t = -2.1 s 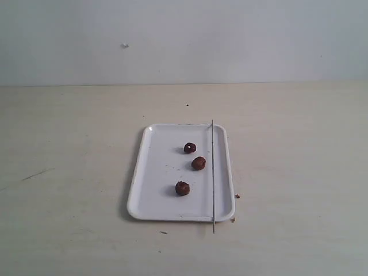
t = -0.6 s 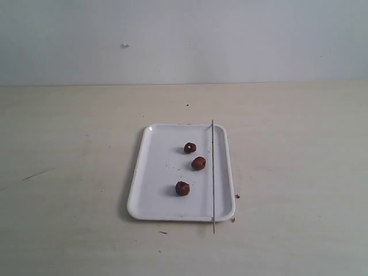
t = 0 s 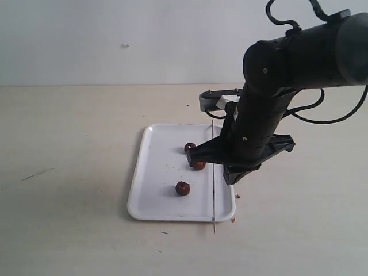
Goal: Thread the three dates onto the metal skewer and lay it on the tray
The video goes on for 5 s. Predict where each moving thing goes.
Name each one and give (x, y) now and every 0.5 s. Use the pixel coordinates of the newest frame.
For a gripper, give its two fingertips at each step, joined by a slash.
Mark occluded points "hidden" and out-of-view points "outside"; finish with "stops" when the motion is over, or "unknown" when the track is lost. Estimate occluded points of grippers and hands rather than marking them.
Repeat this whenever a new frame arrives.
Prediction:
metal skewer: (213, 177) (213, 177) (213, 177) (213, 177) (214, 177) (223, 167) (245, 119) (241, 89) (242, 66) (267, 66) (292, 66)
robot's right gripper: (226, 179)/(228, 179) (204, 183)/(225, 182) (202, 189)/(222, 190) (204, 190)/(217, 191) (208, 192)/(216, 192) (213, 192)/(214, 192) (258, 120)/(259, 120) (270, 101)/(271, 101) (263, 81)/(264, 80) (317, 78)/(318, 77) (307, 87)/(308, 86)

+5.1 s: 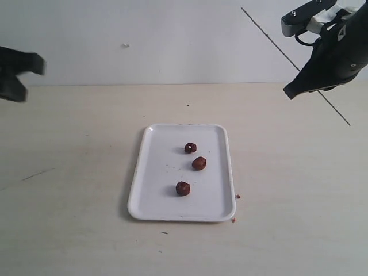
metal skewer: (295, 66) (294, 67) (292, 66) (291, 66) (289, 64) (270, 83) (237, 112) (220, 119) (221, 114) (215, 113) (211, 108)
dark red date: (182, 188) (182, 188) (182, 188) (181, 188) hidden hidden (136, 77) (138, 75) (139, 75) (140, 77) (149, 78)
robot's left gripper: (23, 94)/(24, 94) (157, 154)/(184, 163) (170, 177)/(197, 187) (170, 187)/(197, 196) (175, 190)/(188, 196) (171, 124)/(183, 123) (137, 79)/(147, 73) (139, 79)/(149, 72) (140, 80)/(150, 73) (140, 80)/(150, 74) (152, 86)/(161, 78)
robot's right gripper: (307, 87)/(308, 86) (305, 87)/(306, 87) (304, 87)/(305, 86) (302, 86)/(303, 86) (301, 85)/(302, 84) (290, 93)/(291, 92) (262, 139)/(262, 139) (248, 133)/(248, 133) (245, 132)/(245, 131) (239, 132)/(239, 131) (231, 123)/(232, 122)

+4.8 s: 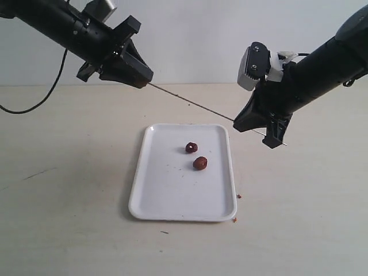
metal skewer: (212, 112) (209, 99) (206, 93) (204, 86) (218, 71) (244, 62) (265, 60) (265, 62) (270, 68) stops
dark red date: (142, 81) (162, 72) (167, 61) (177, 57) (200, 46) (230, 40) (251, 36) (250, 37) (255, 46) stops
robot's left gripper: (144, 86)/(154, 80) (163, 77)/(172, 68) (170, 65)/(177, 55) (178, 69)/(189, 56) (172, 79)/(194, 57) (156, 97)/(179, 93) (162, 104)/(189, 123) (163, 111)/(192, 129) (163, 124)/(192, 141) (174, 135)/(203, 150) (190, 150)/(210, 176)
robot's right gripper: (233, 126)/(233, 125) (226, 115)/(226, 115) (221, 112)/(221, 112) (214, 106)/(214, 105) (222, 86)/(222, 85) (260, 86)/(261, 86) (270, 82)/(271, 82) (269, 83)/(270, 83) (276, 90)/(277, 89) stops

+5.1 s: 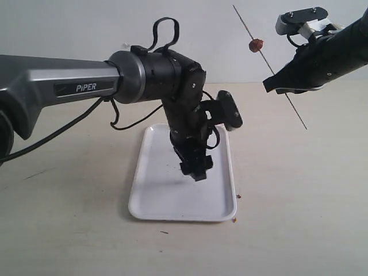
metal skewer: (270, 67) (270, 67) (270, 67) (270, 67) (270, 67) (270, 67) (270, 67) (270, 67) (271, 67) (264, 75) (252, 90)
dark red date: (256, 45) (256, 45) (256, 45) (256, 45) (256, 45) (256, 45) (256, 45) (256, 45) (257, 45) (249, 54) (235, 69)
robot's left gripper: (190, 145)/(201, 176) (213, 133)/(197, 165) (216, 143)/(199, 175) (217, 146)/(200, 177) (211, 152)/(197, 175) (208, 157)/(196, 175) (207, 158)/(197, 174) (206, 160)/(199, 171) (214, 131)/(215, 142) (167, 62)/(177, 58) (176, 49)/(183, 40)
robot's right gripper: (276, 90)/(277, 89) (276, 89)/(277, 89) (276, 89)/(277, 89) (276, 89)/(277, 89) (276, 89)/(277, 89) (276, 89)/(277, 89) (276, 89)/(277, 89) (276, 89)/(277, 89) (277, 89)/(278, 89) (275, 110)/(276, 109) (248, 138)/(249, 138)

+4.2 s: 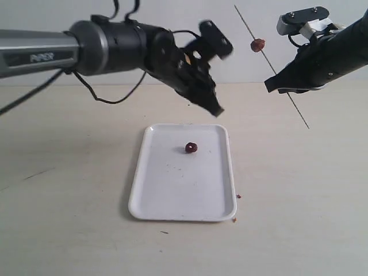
metal skewer: (272, 67) (259, 81) (247, 96) (234, 110) (230, 99) (226, 87) (225, 79) (237, 80) (249, 82) (259, 84) (258, 85)
dark red date: (258, 45) (243, 60) (229, 75) (215, 90) (215, 82) (215, 75) (218, 69) (231, 72) (243, 75) (253, 77) (252, 79)
dark red date: hidden hidden hidden (178, 48) hidden hidden hidden hidden hidden (247, 68) (246, 70)
robot's left gripper: (205, 88)/(212, 96) (166, 54)/(174, 47) (177, 49)/(184, 41) (176, 50)/(184, 43) (181, 51)/(188, 44) (197, 56)/(205, 49) (204, 65)/(218, 57) (186, 83)/(211, 88) (191, 117)/(212, 138) (180, 136)/(206, 144) (182, 143)/(208, 150)
robot's right gripper: (278, 89)/(279, 89) (258, 132)/(259, 132) (247, 134)/(247, 134) (245, 133)/(246, 132) (245, 132)/(245, 132) (235, 111)/(236, 111) (232, 100)/(233, 99) (260, 98)/(261, 98) (266, 102)/(266, 102) (264, 105)/(264, 105) (263, 106)/(264, 106)

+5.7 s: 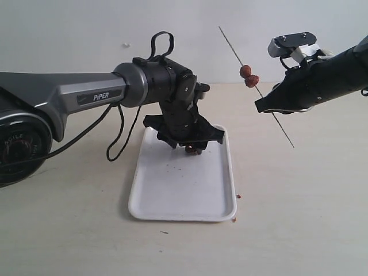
metal skewer: (256, 87) (256, 87) (257, 89) (256, 100) (248, 107) (239, 114) (243, 109) (241, 103) (237, 95) (234, 89) (232, 82)
dark red date: (252, 81) (252, 81) (252, 84) (251, 93) (242, 100) (233, 107) (238, 101) (236, 95) (233, 89) (231, 83) (230, 76)
dark red date: (246, 72) (246, 72) (246, 75) (244, 84) (235, 91) (227, 97) (232, 91) (230, 85) (227, 79) (226, 73) (227, 67)
dark red date: (190, 148) (186, 147) (191, 134) (206, 94) hidden hidden hidden hidden hidden hidden (219, 35)
robot's left gripper: (177, 145)/(202, 151) (182, 146)/(195, 149) (190, 137)/(203, 140) (204, 90)/(216, 84) (200, 53)/(211, 46) (201, 36)/(212, 29) (201, 37)/(211, 30) (202, 40)/(212, 32) (202, 43)/(213, 35) (205, 46)/(216, 39) (207, 48)/(218, 42)
robot's right gripper: (262, 107)/(263, 107) (262, 107)/(262, 107) (261, 108)/(261, 108) (263, 122)/(264, 122) (259, 143)/(259, 143) (244, 133)/(244, 133) (248, 127)/(249, 127) (246, 122)/(246, 122) (241, 112)/(242, 112) (230, 103)/(230, 104) (231, 100)/(231, 100)

